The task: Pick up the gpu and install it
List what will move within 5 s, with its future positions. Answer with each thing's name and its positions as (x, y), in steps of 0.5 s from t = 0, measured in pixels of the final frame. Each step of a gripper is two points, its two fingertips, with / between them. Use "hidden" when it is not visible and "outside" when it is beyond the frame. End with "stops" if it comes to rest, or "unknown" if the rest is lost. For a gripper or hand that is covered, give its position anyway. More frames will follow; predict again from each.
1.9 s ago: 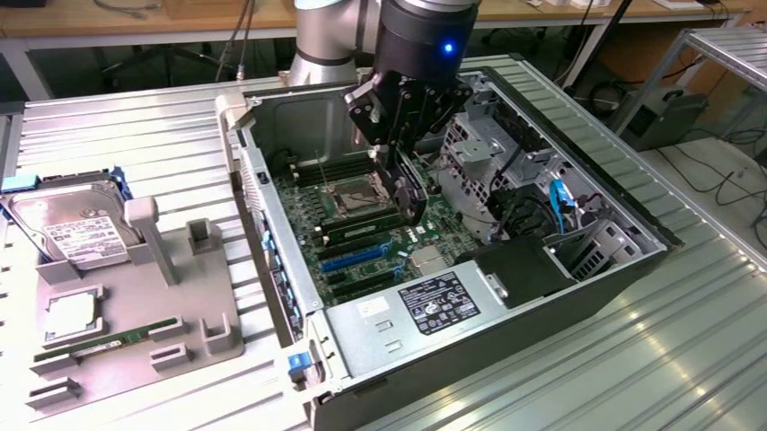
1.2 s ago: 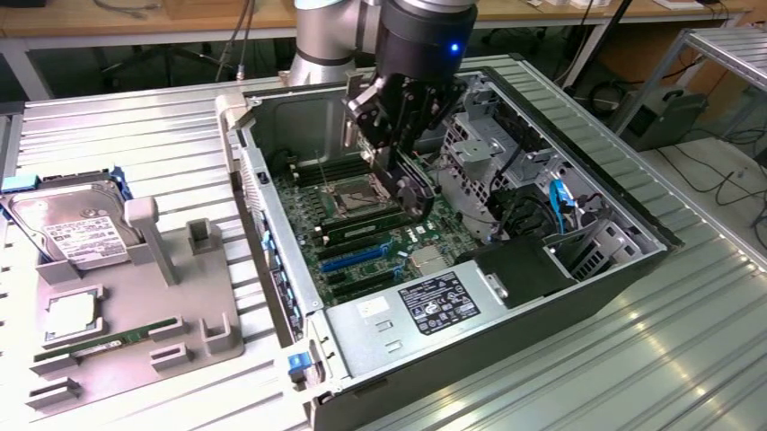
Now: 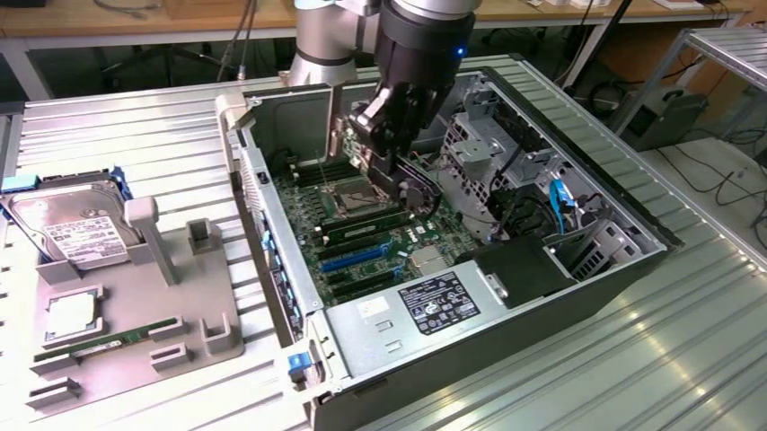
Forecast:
graphics card with black cooler: (383, 169) (381, 171) (378, 175) (376, 178) (375, 182) (374, 186) (372, 191) (371, 195) (370, 198) (368, 203) (366, 207)
gripper: (457, 162)/(448, 167) (455, 164)/(447, 171) (452, 168)/(445, 175) (450, 171)/(445, 179) (447, 174)/(444, 183) (445, 177)/(444, 186) (444, 180)/(443, 190) (442, 184)/(443, 193) (440, 187)/(443, 197) (439, 191)/(442, 200) (437, 195)/(441, 204)

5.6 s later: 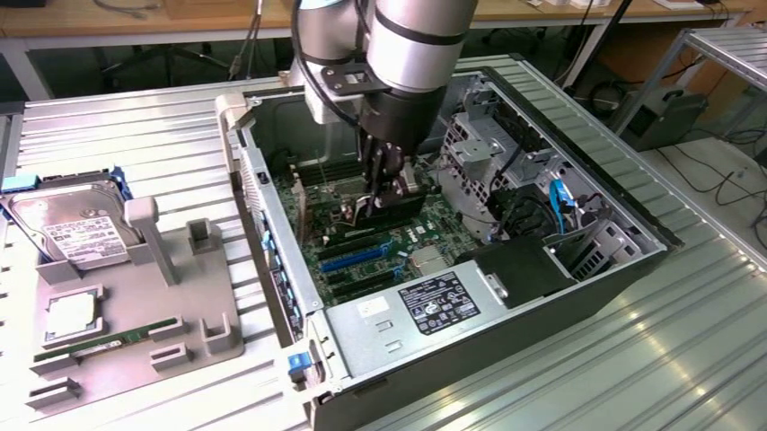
graphics card with black cooler: (364, 212) (362, 219) (360, 225) (358, 230) (358, 232) (357, 235) (356, 237) stops
gripper: (430, 202)/(435, 212) (428, 209)/(433, 219) (427, 215)/(431, 224) (425, 219)/(429, 228) (424, 223)/(428, 233) (423, 227)/(428, 236) (422, 229)/(426, 239) stops

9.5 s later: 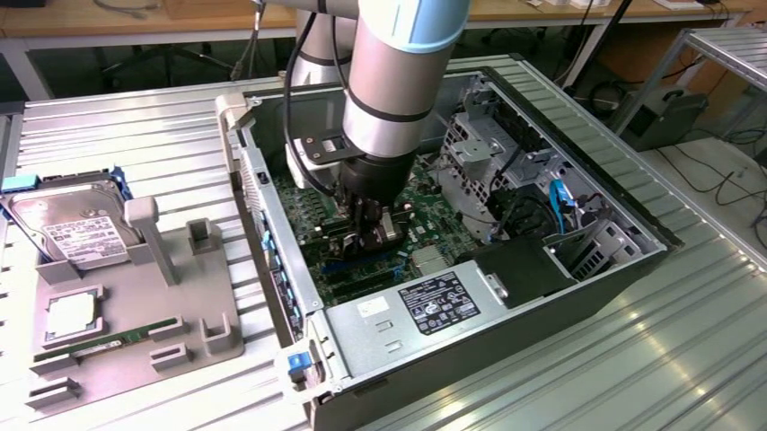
gripper: (412, 237)/(416, 247) (412, 235)/(417, 249) (411, 233)/(418, 250) (412, 227)/(420, 245) (415, 215)/(423, 233) (416, 212)/(424, 230) (416, 213)/(423, 229) (419, 220)/(420, 222) stops

